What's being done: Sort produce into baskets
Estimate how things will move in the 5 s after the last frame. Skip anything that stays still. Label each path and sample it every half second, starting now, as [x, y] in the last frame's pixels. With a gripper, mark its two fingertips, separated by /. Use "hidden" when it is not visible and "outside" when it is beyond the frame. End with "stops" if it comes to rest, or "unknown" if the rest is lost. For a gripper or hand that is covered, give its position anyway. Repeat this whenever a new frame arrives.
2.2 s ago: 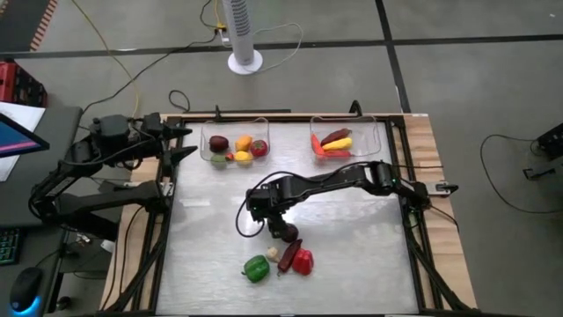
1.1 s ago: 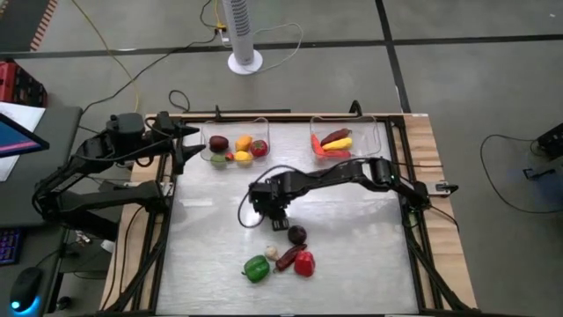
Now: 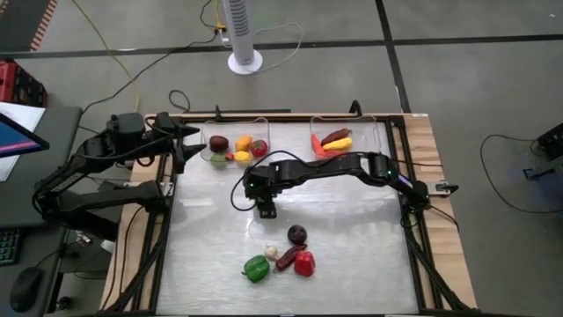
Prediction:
green lime: hidden [276, 195] [276, 195] [276, 195] [276, 195] hidden hidden hidden hidden hidden [259, 159]
robot's left gripper: [200, 131]/[206, 145] [200, 132]/[207, 146] [201, 133]/[208, 147] [201, 134]/[207, 148] [201, 134]/[207, 148] [202, 134]/[208, 148] [202, 134]/[208, 148] [202, 134]/[208, 148] [216, 139]/[219, 152] [227, 151]/[227, 165] [228, 161]/[229, 175]
robot's right gripper: [258, 206]/[258, 191] [262, 209]/[262, 196] [257, 200]/[259, 189] [265, 203]/[266, 192] [276, 203]/[275, 191] [279, 205]/[276, 189] [279, 205]/[275, 189] [279, 202]/[276, 193] [258, 163]/[263, 153] [254, 145]/[262, 135] [270, 178]/[274, 165]

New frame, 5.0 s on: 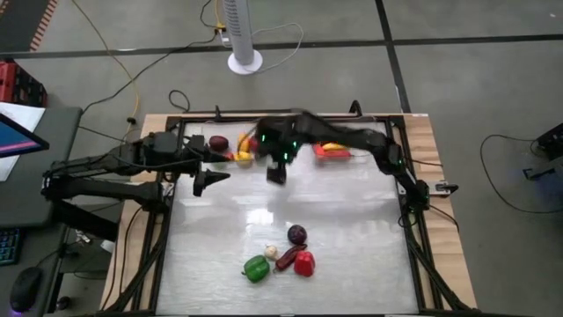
green bell pepper: [256, 269] [256, 269] [256, 269] [256, 269] [256, 269] [256, 269] [256, 269] [256, 269] [253, 267] [247, 262] [261, 222]
robot's left gripper: [228, 161]/[229, 175] [227, 160]/[230, 174] [232, 226]/[224, 238] [248, 245]/[245, 260] [256, 255]/[254, 273] [259, 244]/[263, 261] [266, 252]/[271, 263] [254, 253]/[261, 272] [256, 255]/[265, 275] [249, 251]/[257, 267] [253, 207]/[263, 222]
robot's right gripper: [270, 178]/[274, 165] [292, 236]/[288, 221] [300, 213]/[304, 197] [272, 215]/[281, 201] [274, 203]/[281, 185] [275, 191]/[282, 171] [298, 218]/[300, 198] [303, 226]/[309, 207] [308, 231]/[315, 212] [310, 227]/[317, 208] [321, 214]/[329, 196]

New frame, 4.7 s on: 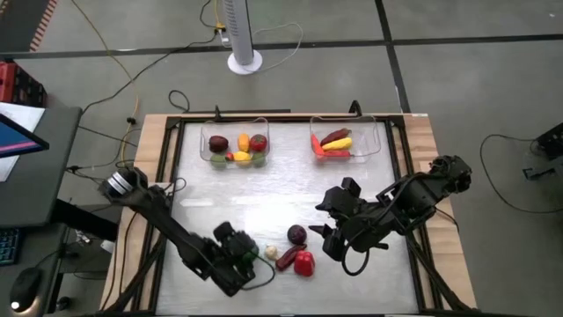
green bell pepper: [247, 252] [271, 203] [291, 146] [308, 143] [325, 140] [331, 140] [335, 141] stops
robot's left gripper: [247, 240]/[256, 256] [270, 190]/[279, 206] [290, 137]/[300, 149] [313, 127]/[322, 136] [326, 121]/[338, 132] [323, 139]/[330, 157] [292, 196]/[297, 211] [270, 220]/[277, 232] [265, 231]/[272, 243] stops
robot's right gripper: [310, 227]/[317, 208] [328, 200]/[337, 182] [344, 172]/[354, 159] [348, 158]/[357, 148] [355, 155]/[364, 147] [355, 158]/[363, 149] [328, 190]/[334, 177] [317, 241]/[319, 226] [317, 267]/[315, 248] [314, 268]/[312, 249] [303, 279]/[299, 254]

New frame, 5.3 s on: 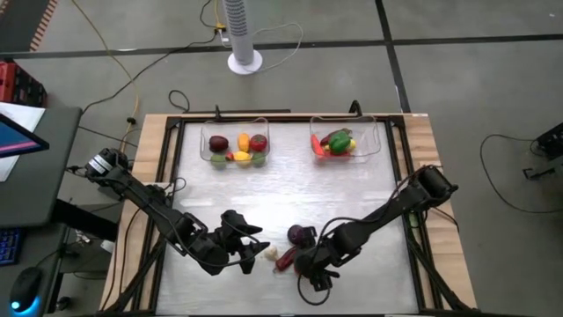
red bell pepper: hidden hidden hidden hidden hidden hidden hidden hidden [306, 135] [317, 137] [321, 133]
robot's left gripper: [263, 230]/[269, 243] [262, 232]/[268, 244] [261, 233]/[268, 245] [261, 233]/[268, 245] [261, 233]/[267, 246] [260, 234]/[267, 246] [258, 234]/[265, 247] [244, 204]/[252, 214] [240, 194]/[249, 202] [253, 201]/[262, 209] [288, 216]/[301, 227]
robot's right gripper: [304, 277]/[299, 254] [306, 270]/[301, 251] [304, 257]/[302, 248] [303, 247]/[301, 235] [317, 253]/[316, 232] [310, 249]/[311, 228] [313, 245]/[313, 229] [287, 191]/[291, 176] [301, 139]/[309, 127] [321, 137]/[332, 124] [322, 134]/[334, 118]

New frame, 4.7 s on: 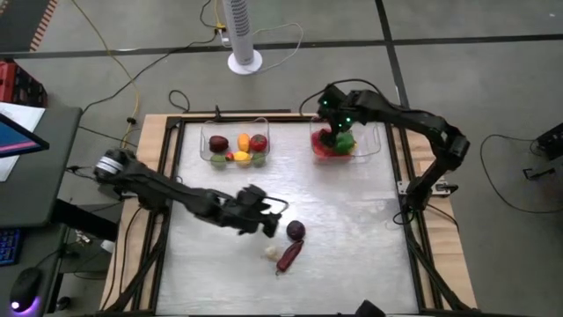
dark purple onion: [296, 231] [296, 231] hidden hidden hidden [323, 183] [327, 136] [327, 146] stops
robot's left gripper: [271, 206]/[281, 214] [292, 219]/[305, 231] [288, 230]/[299, 244] [294, 225]/[302, 236] [298, 220]/[305, 230] [314, 184]/[320, 193] [319, 135]/[328, 144] [320, 143]/[329, 157] [289, 211]/[292, 226] [273, 239]/[278, 254] [273, 245]/[277, 259]
robot's right gripper: [322, 139]/[334, 124] [321, 141]/[333, 124] [323, 162]/[334, 144] [321, 167]/[333, 149] [322, 169]/[333, 151] [341, 162]/[355, 145] [343, 156]/[358, 139] [342, 156]/[358, 139] [349, 175]/[362, 157] [324, 214]/[335, 195] [314, 228]/[325, 208]

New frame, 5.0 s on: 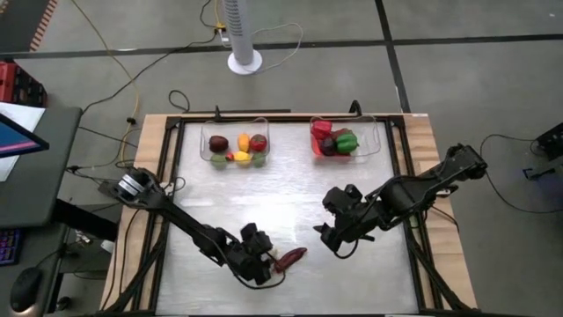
white garlic bulb: [271, 252] hidden hidden hidden hidden [249, 256] [259, 244] [269, 232] [276, 225] [275, 226] [279, 218]
robot's left gripper: [273, 245]/[277, 259] [269, 245]/[274, 258] [262, 251]/[268, 264] [239, 252]/[247, 263] [242, 257]/[249, 270] [244, 256]/[250, 266] [252, 253]/[256, 260] [270, 225]/[274, 234] [278, 221]/[281, 230] [280, 220]/[283, 229] [280, 214]/[284, 223]
robot's right gripper: [314, 228]/[325, 208] [316, 224]/[327, 204] [311, 231]/[317, 209] [297, 246]/[304, 225] [295, 249]/[301, 230] [294, 247]/[300, 227] [288, 247]/[292, 227] [274, 238]/[281, 218] [271, 232]/[281, 215] [266, 227]/[275, 213] [267, 226]/[275, 213]

